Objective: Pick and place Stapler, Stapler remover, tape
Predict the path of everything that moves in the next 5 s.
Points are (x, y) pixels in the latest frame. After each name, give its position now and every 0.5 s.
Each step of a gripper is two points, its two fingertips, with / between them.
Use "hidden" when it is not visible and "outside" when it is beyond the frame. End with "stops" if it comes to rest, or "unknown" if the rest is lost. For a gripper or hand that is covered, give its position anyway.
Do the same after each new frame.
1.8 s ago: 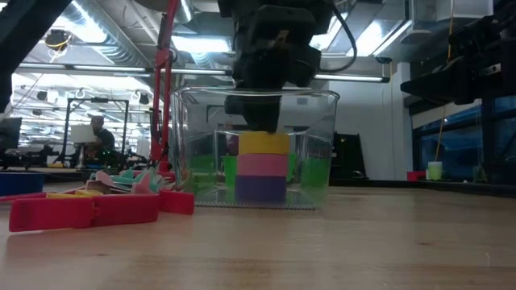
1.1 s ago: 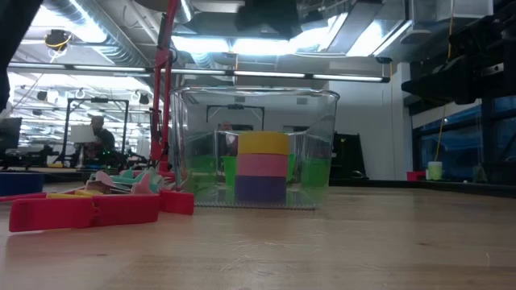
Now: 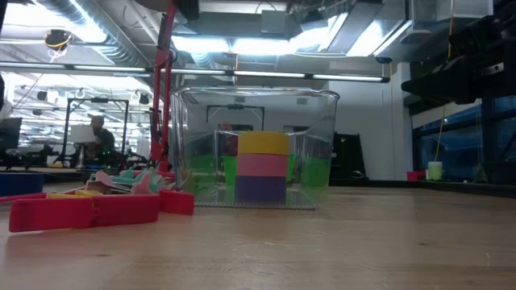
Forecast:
blue tape roll: (18, 184) (18, 184) (18, 184) (18, 184) (18, 184) (18, 184) (19, 180) (62, 151) (116, 117) (164, 82) (202, 48)
robot's left gripper: (190, 23)/(194, 21) (148, 70)/(152, 70) (113, 108)/(119, 107) (1, 132)/(11, 132) (5, 165)/(18, 164) outside/(5, 196) (0, 190)/(3, 191) (74, 159)/(77, 159) (129, 121)/(132, 119) (184, 75)/(186, 72) (213, 41)/(214, 37)

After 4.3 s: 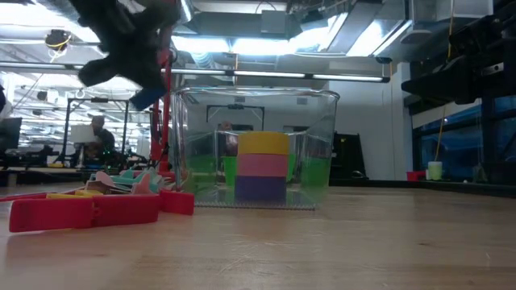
blue tape roll: (148, 96) (187, 62) (203, 49) (220, 49) (242, 58) (260, 74) (274, 89) (267, 100) (261, 110) (262, 116) (264, 117)
robot's left gripper: (162, 95)/(165, 93) (210, 46)/(211, 42) (213, 41)/(215, 37) (230, 38)/(232, 34) (265, 64)/(267, 61) (281, 74)/(283, 70) (282, 93)/(285, 89) (272, 105)/(275, 101) (269, 114)/(272, 111) (270, 118)/(274, 114) (268, 118)/(275, 109)

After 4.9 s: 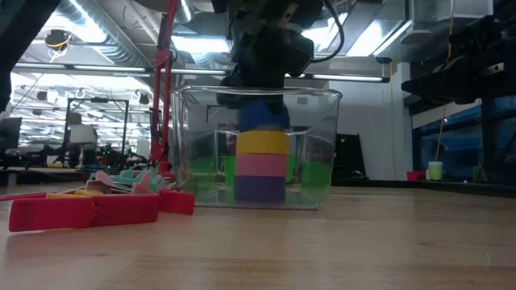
yellow tape roll: (262, 143) (262, 143) (262, 143) (262, 143) (262, 143) (262, 143) (262, 143) (313, 140) (359, 138) (393, 136) (428, 135)
blue tape roll: (264, 117) (265, 120) (265, 121) (265, 121) (265, 121) (265, 121) (265, 121) (316, 115) (361, 110) (395, 107) (429, 104)
pink tape roll: (261, 165) (261, 165) (261, 165) (261, 165) (261, 165) (261, 165) (261, 165) (313, 165) (359, 165) (393, 166) (427, 166)
purple tape roll: (260, 188) (260, 188) (260, 188) (260, 188) (260, 188) (260, 188) (260, 188) (312, 192) (357, 195) (391, 197) (425, 199)
clear plastic container: (256, 147) (256, 147) (256, 147) (256, 147) (256, 147) (256, 147) (256, 147) (299, 143) (348, 140) (392, 139) (432, 139)
robot's left gripper: (268, 117)/(274, 110) (266, 112)/(273, 102) (267, 61)/(270, 54) (220, 42)/(220, 40) (159, 125)/(159, 125) (186, 145)/(186, 145) (207, 169)/(207, 169) (260, 148)/(260, 148) (274, 160)/(274, 160) (304, 137)/(304, 136) (319, 132)/(319, 132)

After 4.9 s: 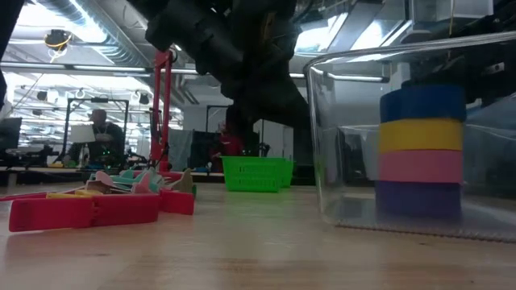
yellow tape roll: (421, 135) (456, 136) (492, 137) (513, 137) stops
blue tape roll: (422, 104) (457, 104) (493, 104) (514, 104) stops
pink tape roll: (420, 166) (456, 167) (491, 168) (513, 169) stops
purple tape roll: (418, 199) (454, 200) (491, 201) (513, 202) stops
clear plastic container: (427, 139) (450, 139) (472, 140) (485, 141) stops
robot's left gripper: (313, 127)/(313, 127) (393, 152)/(393, 152) (414, 126)/(414, 126) (379, 111)/(379, 111) (277, 73)/(277, 73) (238, 65)/(238, 64) (160, 101)/(160, 101) (153, 109)/(153, 109) (158, 114)/(161, 113) (157, 114)/(162, 112) (170, 129)/(187, 124)

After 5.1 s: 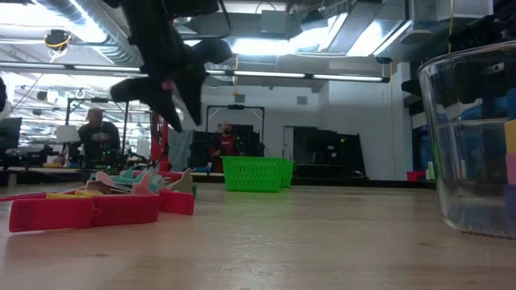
green tape roll: (182, 192) (182, 192) (182, 192) (182, 192) (183, 192) (185, 191) (189, 190) (209, 184) (243, 140) (262, 114) (263, 136)
robot's left gripper: (182, 132)/(198, 126) (183, 147)/(200, 141) (173, 171)/(189, 166) (178, 185)/(182, 183) (180, 185)/(177, 185) (187, 186)/(183, 187) (185, 186)/(184, 186) (209, 180)/(209, 180) (250, 126)/(250, 126) (251, 114)/(251, 114) (258, 138)/(258, 138)
robot's right gripper: (406, 109)/(405, 109) (407, 108)/(406, 109) (419, 101)/(417, 101) stops

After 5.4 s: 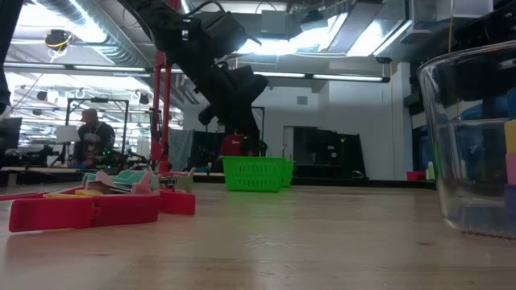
robot's left gripper: (256, 136)/(259, 135) (259, 106)/(266, 102) (225, 64)/(231, 60) (207, 46)/(211, 39) outside (66, 68)/(53, 54) outside outside (53, 181)/(54, 179) (33, 184)/(27, 183) (33, 170)/(10, 175)

